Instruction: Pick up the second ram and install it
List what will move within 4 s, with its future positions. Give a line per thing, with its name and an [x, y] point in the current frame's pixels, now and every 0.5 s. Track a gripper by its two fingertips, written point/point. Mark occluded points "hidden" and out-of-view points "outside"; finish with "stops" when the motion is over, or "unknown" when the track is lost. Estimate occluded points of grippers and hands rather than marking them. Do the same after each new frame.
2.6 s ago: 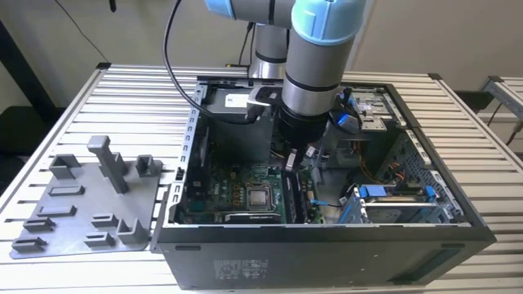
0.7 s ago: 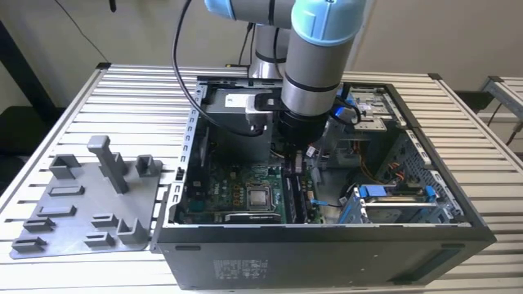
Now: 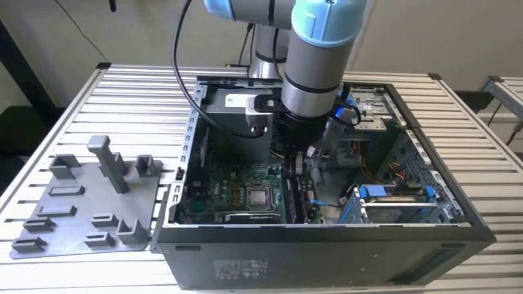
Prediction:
gripper: [289, 175]/[289, 175] [290, 176]/[290, 176] [291, 179]/[291, 180] [292, 184]/[292, 185] [292, 185]/[292, 185] [292, 187]/[292, 187] [291, 189]/[291, 189] [292, 187]/[292, 187] [293, 182]/[293, 183]

